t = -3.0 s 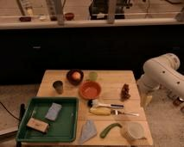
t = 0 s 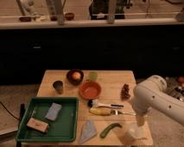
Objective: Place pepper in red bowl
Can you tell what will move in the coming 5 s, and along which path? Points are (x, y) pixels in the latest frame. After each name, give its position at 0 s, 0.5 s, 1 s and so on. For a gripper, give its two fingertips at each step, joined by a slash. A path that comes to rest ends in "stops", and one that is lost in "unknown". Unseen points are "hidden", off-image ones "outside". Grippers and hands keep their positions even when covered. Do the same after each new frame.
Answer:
robot's right gripper: (140, 126)/(129, 104) (134, 130)/(124, 108) (136, 135)/(124, 112) (133, 132)/(120, 110) (126, 138)/(112, 115) (122, 141)/(107, 120) (117, 142)/(103, 122) (115, 142)/(101, 122) (113, 140)/(100, 122) (110, 134)/(104, 126) (109, 130)/(108, 128)

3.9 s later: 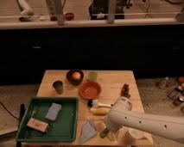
green chili pepper: (110, 129) (110, 129) (111, 128) (110, 124) (109, 120) (108, 115) (107, 111) (106, 107) (105, 103) (104, 100) (102, 96)
robot's right gripper: (114, 141)/(101, 122) (110, 136)/(103, 125) (109, 130)/(108, 129) (109, 128)/(108, 127) (108, 127)/(107, 126) (107, 120)/(106, 119) (106, 114)/(105, 113) (105, 109)/(104, 108) (103, 105)/(102, 103) (102, 101)/(102, 100) (100, 98)/(100, 97)

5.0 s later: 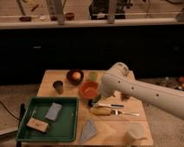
green chili pepper: (102, 96) (101, 94) (100, 92) (99, 90) (98, 88) (97, 86) (96, 84) (94, 85) (91, 86) (89, 86) (89, 86)
robot's right gripper: (100, 98)/(100, 97) (99, 95)/(98, 94) (97, 93)/(97, 92) (96, 91)/(96, 90) (95, 88)/(95, 87) (96, 89)/(92, 83) (95, 87)/(93, 84) (93, 86)/(92, 85) (90, 87)/(89, 87) (88, 88)/(87, 87) (88, 88)/(87, 87)

